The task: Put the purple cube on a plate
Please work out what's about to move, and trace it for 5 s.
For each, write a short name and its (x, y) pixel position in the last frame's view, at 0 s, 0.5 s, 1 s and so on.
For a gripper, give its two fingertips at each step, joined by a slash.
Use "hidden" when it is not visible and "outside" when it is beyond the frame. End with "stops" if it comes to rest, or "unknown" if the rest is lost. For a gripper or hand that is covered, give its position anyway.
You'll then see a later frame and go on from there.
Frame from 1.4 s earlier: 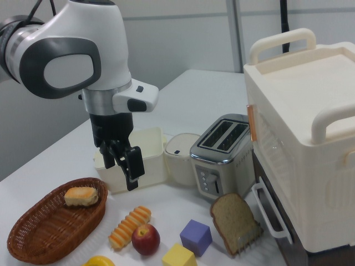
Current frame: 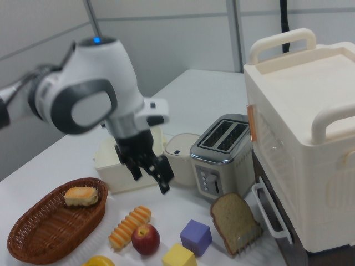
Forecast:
purple cube: (196, 238) (196, 238) (196, 238) (196, 238) (196, 238) (196, 238) (195, 237) (195, 236) (196, 227) (199, 235) (203, 257)
gripper: (166, 192)/(140, 179) (186, 226)/(158, 215) (206, 230)/(178, 221) (209, 236)/(185, 224) (202, 234)/(178, 223) (203, 235)/(179, 225) (204, 235)/(179, 225) (204, 243)/(184, 234) (203, 239)/(187, 232) (198, 226)/(182, 218) (207, 263)/(192, 249)

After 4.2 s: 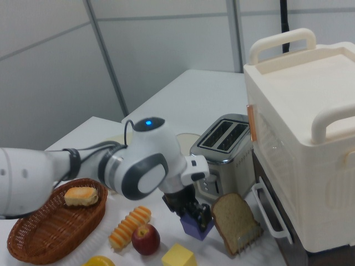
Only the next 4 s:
purple cube: (197, 223) (201, 245) (205, 265) hidden hidden hidden hidden hidden hidden
gripper: (204, 230)/(188, 223) (199, 239)/(184, 228) outside outside outside outside outside (178, 204)/(155, 187) (148, 185)/(126, 173)

